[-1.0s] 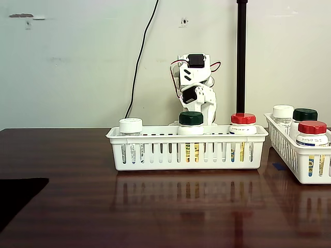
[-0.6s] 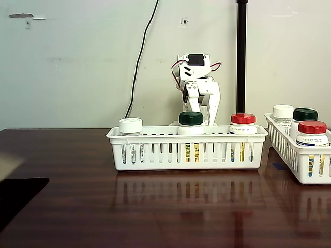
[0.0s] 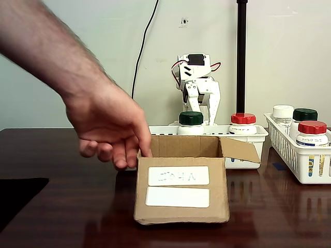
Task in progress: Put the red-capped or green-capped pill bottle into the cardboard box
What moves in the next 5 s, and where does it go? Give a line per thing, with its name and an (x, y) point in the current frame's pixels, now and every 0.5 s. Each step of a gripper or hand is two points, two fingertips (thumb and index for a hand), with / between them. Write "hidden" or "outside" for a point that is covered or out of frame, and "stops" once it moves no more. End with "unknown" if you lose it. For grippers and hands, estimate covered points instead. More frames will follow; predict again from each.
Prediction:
open cardboard box: (183, 179) (195, 176) stops
red-capped pill bottle: (312, 150) (312, 150) (312, 150) (313, 145) (292, 112) (214, 132) (194, 150) (190, 158) stops
green-capped pill bottle: (191, 138) (191, 138) (191, 138) (191, 138) (191, 138) (191, 138) (190, 138) (189, 138) (194, 138) (197, 132) (199, 104)
white robot gripper: (202, 125)/(210, 126) (202, 123)/(210, 124) (201, 88)/(213, 86) (195, 93)/(217, 90) (191, 96)/(220, 92) (187, 105)/(215, 102) (179, 107)/(206, 103) (176, 120)/(202, 117) (181, 130)/(206, 126) (184, 125)/(209, 121) (187, 97)/(213, 94)
human hand: (148, 159)/(132, 166) (76, 132)/(50, 145) (4, 110)/(0, 114) (207, 124)/(207, 118) (300, 96)/(307, 88) (221, 113)/(230, 109) (205, 129)/(214, 125) outside outside outside outside

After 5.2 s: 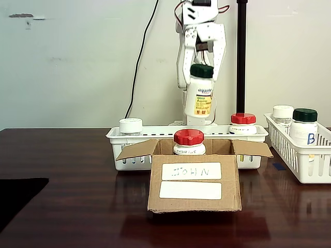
green-capped pill bottle: (200, 91) (200, 81) (209, 90) (213, 98) (214, 123) (217, 153) stops
white robot gripper: (188, 84)/(215, 81) (188, 71)/(218, 68) (197, 80)/(229, 78) (202, 87)/(233, 86) (200, 92)/(232, 90) (200, 95)/(229, 93) (198, 102)/(218, 101) (196, 109)/(208, 108) (200, 116)/(207, 117) (211, 125)/(220, 126) (218, 129)/(227, 129)

